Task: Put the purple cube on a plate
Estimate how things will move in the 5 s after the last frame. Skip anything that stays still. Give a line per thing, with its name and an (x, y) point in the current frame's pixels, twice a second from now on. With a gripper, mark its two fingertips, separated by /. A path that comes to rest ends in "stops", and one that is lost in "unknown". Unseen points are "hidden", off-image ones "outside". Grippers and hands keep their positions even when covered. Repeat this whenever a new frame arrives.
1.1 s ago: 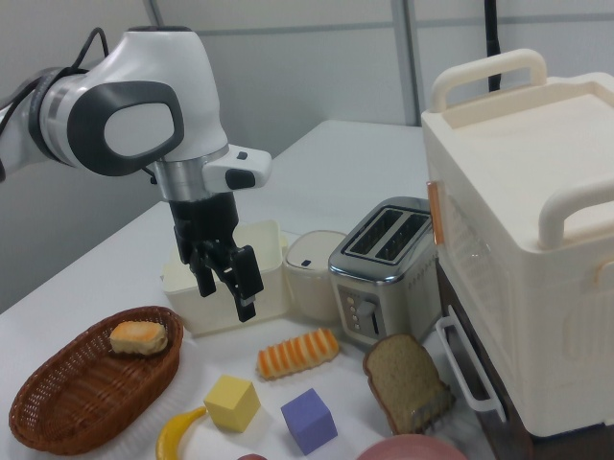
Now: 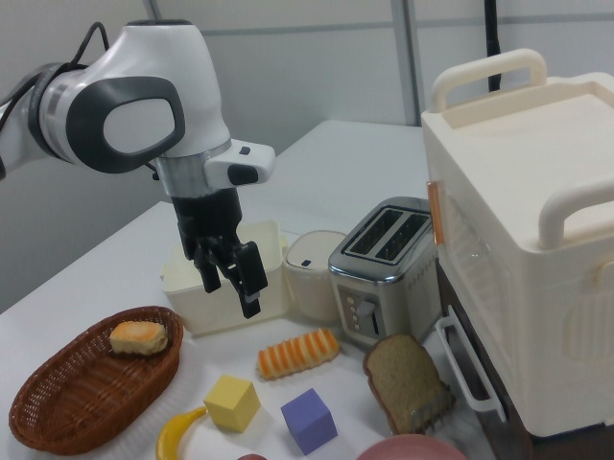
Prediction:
gripper: (252, 313)/(217, 291) (253, 314)/(217, 291) (249, 315)/(215, 290) (285, 330)/(252, 304) (314, 399)/(281, 374) (341, 424)/(308, 398) (340, 416)/(306, 391) (340, 408)/(306, 384) (332, 423)/(309, 391) (318, 437)/(298, 406) (316, 434)/(304, 414)

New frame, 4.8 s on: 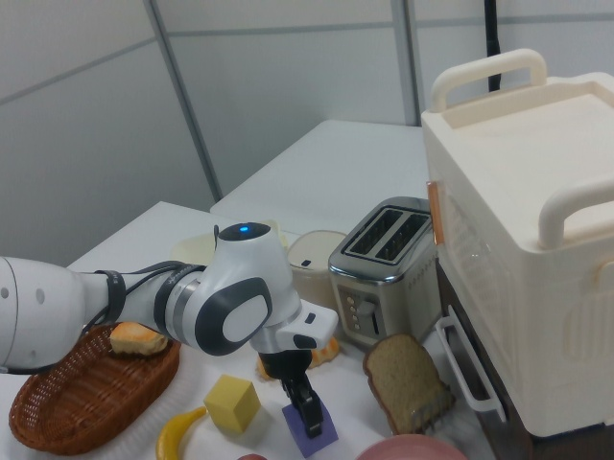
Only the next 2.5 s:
purple cube: (310, 425) (328, 415) (351, 422) (377, 442) (400, 458) (403, 458)
gripper: (316, 434)/(303, 413) (326, 424)/(314, 404) (363, 439)/(352, 414) outside outside outside/(396, 458)

